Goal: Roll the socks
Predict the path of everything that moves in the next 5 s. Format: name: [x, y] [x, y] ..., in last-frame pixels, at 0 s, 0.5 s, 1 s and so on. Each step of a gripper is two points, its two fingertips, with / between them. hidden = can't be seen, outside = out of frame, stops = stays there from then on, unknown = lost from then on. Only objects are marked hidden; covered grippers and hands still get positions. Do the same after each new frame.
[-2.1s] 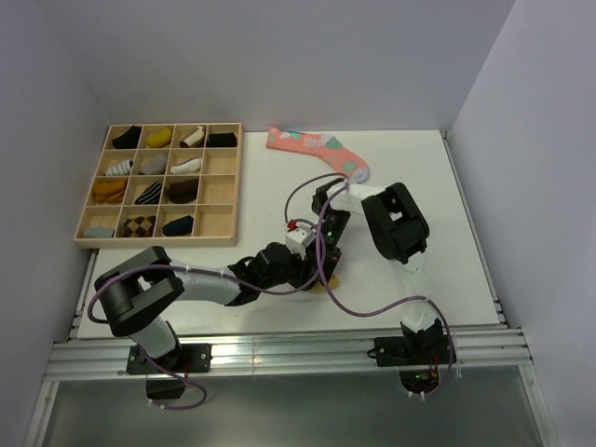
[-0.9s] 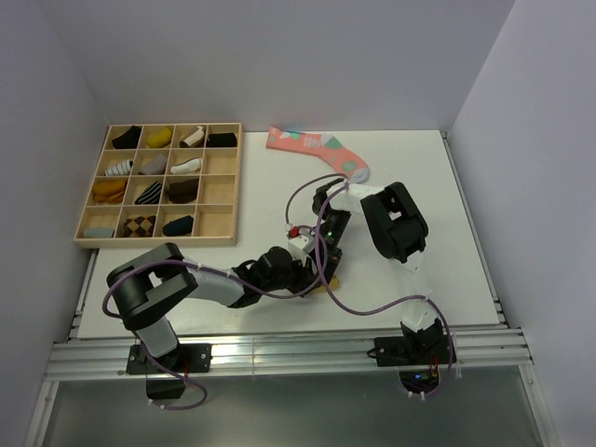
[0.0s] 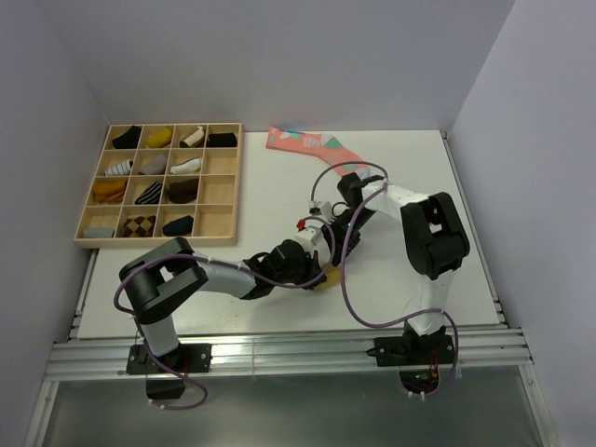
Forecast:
mustard yellow sock roll: [327, 278] [329, 275] [327, 275] [326, 279] [322, 284] hidden hidden [310, 290] [307, 287] [311, 286] [312, 286]
robot's left gripper: [325, 278]/[325, 278] [325, 276]/[325, 276] [321, 277]/[321, 277] [324, 281]/[324, 281] [323, 285]/[323, 285] [321, 288]/[321, 288] [317, 290]/[317, 290] [311, 289]/[314, 289] [295, 279]/[303, 276] [276, 278]/[286, 276] [290, 281]/[301, 281]
robot's right gripper: [334, 265]/[338, 260] [354, 249]/[359, 244] [357, 265]/[360, 253] [342, 292]/[339, 275] [337, 292]/[334, 277] [334, 297]/[330, 282] [330, 299]/[327, 286] [324, 292]/[324, 291] [318, 290]/[317, 288] stops

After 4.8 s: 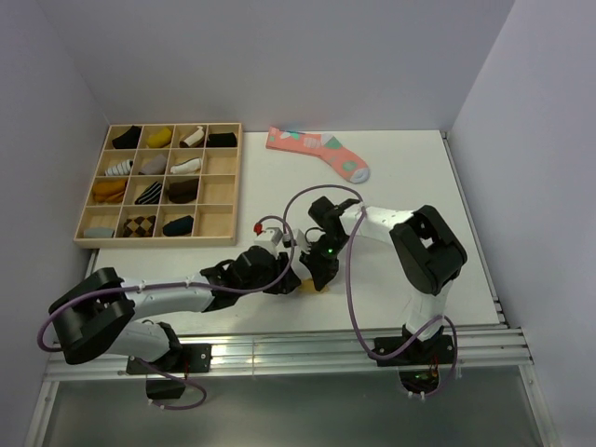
mustard yellow sock roll: [313, 286] [311, 285] [314, 286] [323, 290] [329, 290] [331, 289] [322, 282] [295, 250] [249, 184] [225, 148] [225, 157]
robot's left gripper: [288, 279]/[299, 280] [300, 300]/[310, 294] [306, 297]/[312, 286] [314, 292]/[318, 284] [322, 291]/[324, 287] [325, 289]/[327, 285] [315, 282]/[317, 279] [292, 250]/[295, 248] [243, 177]/[245, 175] [216, 149]/[218, 146] [222, 157]/[224, 154]
robot's right gripper: [317, 288]/[318, 287] [317, 289]/[318, 288] [319, 288]/[319, 287] [328, 295]/[328, 294] [333, 297]/[333, 297] [333, 301]/[340, 291] [346, 265]/[356, 250] [353, 249]/[366, 230] [355, 246]/[369, 227] [358, 237]/[374, 219] [358, 237]/[374, 219]

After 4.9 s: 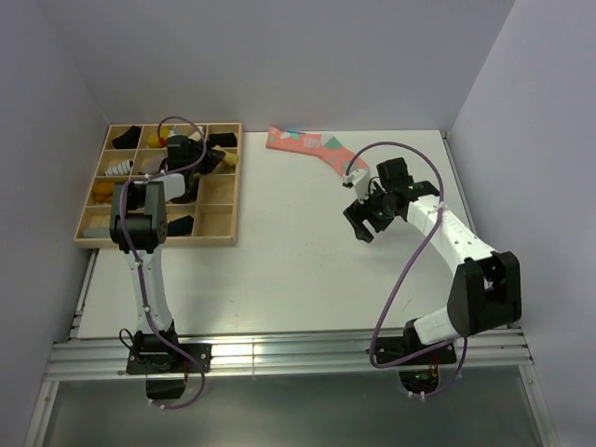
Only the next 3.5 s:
robot's left gripper: [222, 156]/[224, 154] [220, 161]/[221, 158] [219, 163]/[220, 160] [218, 163]/[222, 156] [214, 166]/[219, 157] [211, 168]/[217, 158] [205, 164]/[212, 154] [243, 169]/[254, 162]
robot's right gripper: [358, 236]/[374, 218] [358, 240]/[374, 222] [357, 241]/[373, 223] [357, 241]/[373, 224] [356, 242]/[372, 225] [355, 245]/[370, 228] [353, 245]/[369, 228] [358, 220]/[380, 201]

